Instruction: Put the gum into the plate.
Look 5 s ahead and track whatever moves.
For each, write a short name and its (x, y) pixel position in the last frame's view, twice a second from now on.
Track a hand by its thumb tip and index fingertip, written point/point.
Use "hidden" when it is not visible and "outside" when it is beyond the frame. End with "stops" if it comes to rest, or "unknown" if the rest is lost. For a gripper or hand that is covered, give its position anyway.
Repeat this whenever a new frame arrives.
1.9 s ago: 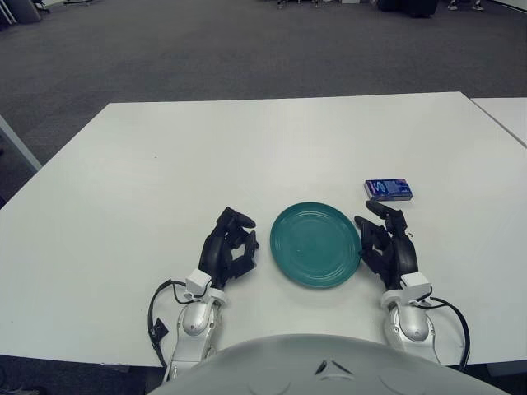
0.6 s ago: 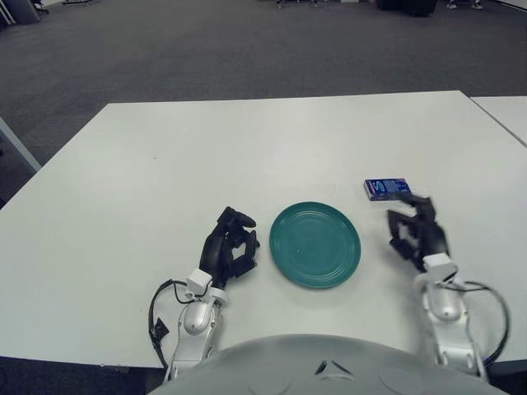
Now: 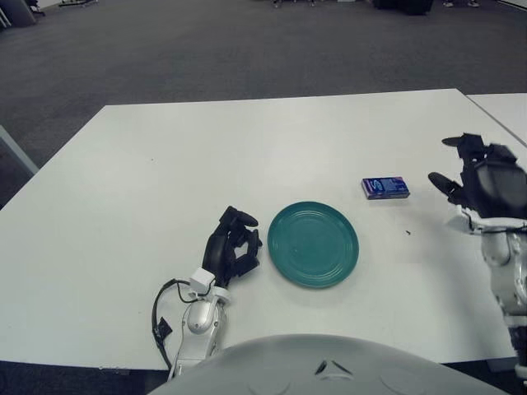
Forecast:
blue gum pack: (387, 188) (387, 188) (387, 188) (387, 189) (386, 189) (388, 190) (389, 190) (392, 180) (361, 173) (335, 189) (323, 216)
right robot hand: (428, 175)/(442, 141) (413, 179)/(417, 142) (393, 191)/(389, 156) (387, 204)/(377, 170) (384, 209)/(373, 177) (383, 207)/(376, 178) (383, 206)/(378, 178) (385, 197)/(381, 170) (355, 192)/(347, 159) (333, 208)/(320, 173) (323, 234)/(306, 199)

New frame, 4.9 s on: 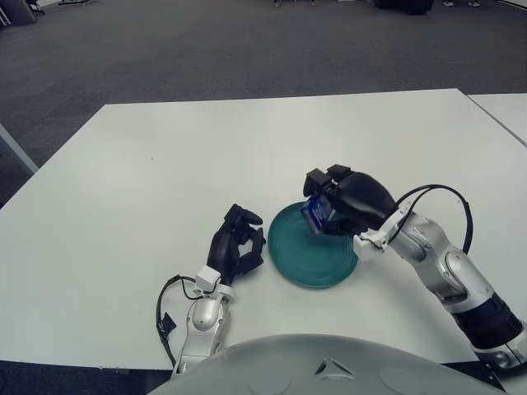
blue gum pack: (324, 211) (322, 235) (324, 248) (319, 241) (315, 234) stops
right robot hand: (323, 230)/(306, 194) (324, 250)/(303, 216) (329, 264)/(303, 231) (323, 257)/(298, 222) (317, 250)/(293, 213) (310, 249)/(287, 205) (315, 230)/(295, 185) (333, 190)/(328, 157) (360, 187)/(357, 169) (370, 196)/(368, 182) (367, 198)/(377, 185)

